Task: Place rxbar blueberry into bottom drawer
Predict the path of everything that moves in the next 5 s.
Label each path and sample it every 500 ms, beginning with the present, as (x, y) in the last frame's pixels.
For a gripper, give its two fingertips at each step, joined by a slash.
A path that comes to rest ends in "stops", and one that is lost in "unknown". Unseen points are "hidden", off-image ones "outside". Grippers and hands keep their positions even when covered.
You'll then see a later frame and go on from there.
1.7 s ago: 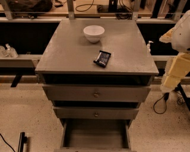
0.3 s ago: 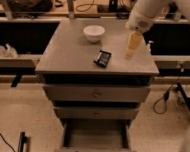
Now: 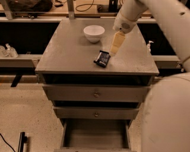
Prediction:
robot gripper with yellow fingers: (112, 55)/(114, 29) (105, 54)/(108, 31) (100, 59)/(104, 36) (98, 65)/(101, 43) (99, 65)/(102, 42) (101, 63)/(105, 41) (101, 65)/(105, 44) (101, 69)/(104, 48) (101, 67)/(104, 49) (100, 64)/(102, 50) (100, 63)/(102, 50)

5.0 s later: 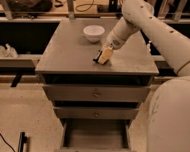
dark blue rxbar blueberry bar: (102, 57) (105, 50) (116, 54) (132, 62) (137, 67) (139, 72) (140, 81) (136, 89) (127, 93) (122, 96) (124, 97)
robot gripper with yellow fingers: (100, 63)/(102, 50) (105, 57)/(105, 43) (118, 61)/(115, 45) (135, 70)/(130, 53) (139, 75)/(135, 58) (139, 81)/(137, 64) (139, 90)/(137, 72) (134, 97)/(133, 80) (128, 99)/(127, 89) (124, 98)/(124, 95) (124, 96)/(124, 94)

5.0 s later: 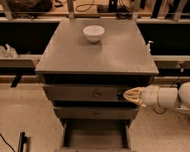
dark blue rxbar blueberry bar: (124, 97) (123, 107) (122, 117) (120, 124) (116, 126) (113, 128) (111, 129) (111, 130) (111, 131) (110, 133) (110, 134)
robot gripper with yellow fingers: (124, 96)/(124, 94) (123, 106)/(123, 104) (122, 117)/(123, 114) (121, 124)/(121, 122) (117, 126)/(117, 124) (113, 128)/(113, 126) (111, 129)/(111, 128) (111, 130)/(111, 128) (111, 131)/(111, 129) (110, 133)/(110, 131) (109, 134)/(109, 132)

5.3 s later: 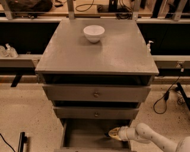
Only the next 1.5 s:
dark blue rxbar blueberry bar: (109, 134) (109, 135) (110, 138) (110, 141)
robot gripper with yellow fingers: (109, 134)/(109, 132) (109, 135)/(109, 133) (109, 140)/(110, 130) (109, 146)/(112, 125)

